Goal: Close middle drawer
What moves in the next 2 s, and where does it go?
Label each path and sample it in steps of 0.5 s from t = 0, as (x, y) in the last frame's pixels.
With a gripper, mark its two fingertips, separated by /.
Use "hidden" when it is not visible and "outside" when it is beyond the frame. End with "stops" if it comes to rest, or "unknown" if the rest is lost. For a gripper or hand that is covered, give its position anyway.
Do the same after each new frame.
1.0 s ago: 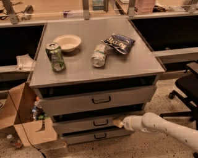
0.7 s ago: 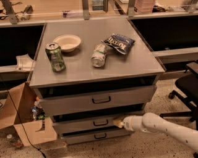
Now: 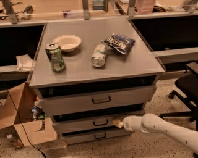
robot gripper: (113, 121)/(116, 118) (113, 121)/(116, 118) (111, 123)/(113, 120) (108, 125)/(109, 123) (106, 128)/(106, 127)

